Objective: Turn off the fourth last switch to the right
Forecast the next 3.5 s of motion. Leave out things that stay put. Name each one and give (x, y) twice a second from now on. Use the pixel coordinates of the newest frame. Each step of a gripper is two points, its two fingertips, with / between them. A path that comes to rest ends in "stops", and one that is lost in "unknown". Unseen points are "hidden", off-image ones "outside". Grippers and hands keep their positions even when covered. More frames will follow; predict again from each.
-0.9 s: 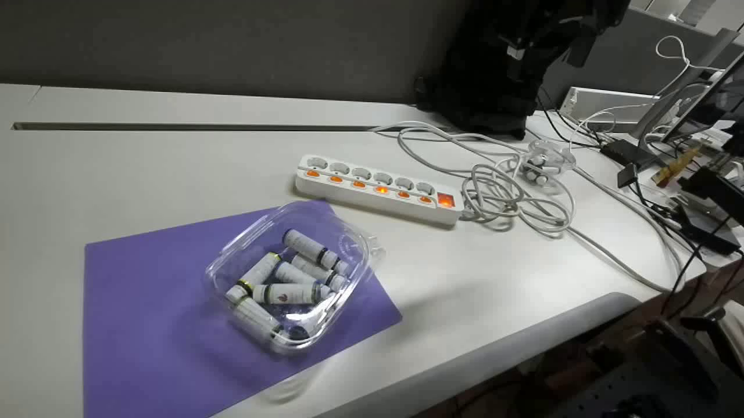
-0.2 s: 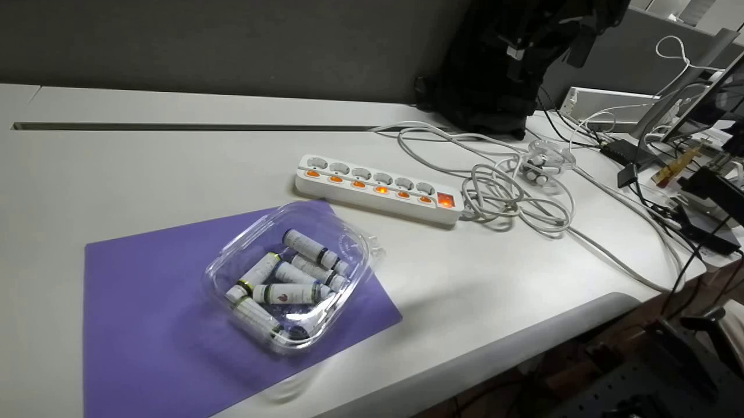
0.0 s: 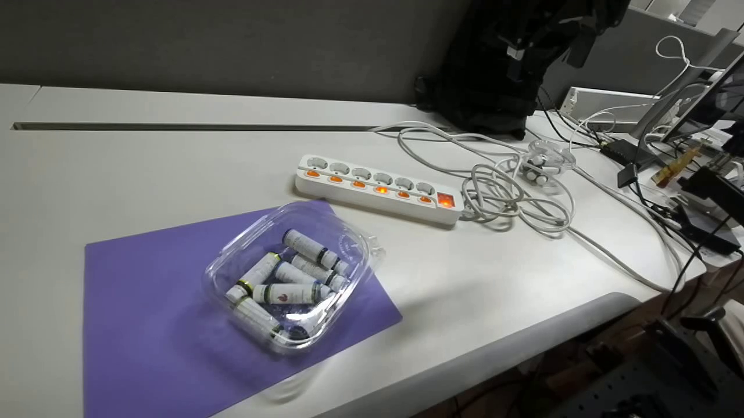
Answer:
black robot gripper: (510, 80)/(572, 66) (460, 103)/(520, 92) (385, 144)/(432, 137) (384, 170)/(405, 170) (389, 179)/(393, 179) (389, 194)/(393, 194) stops

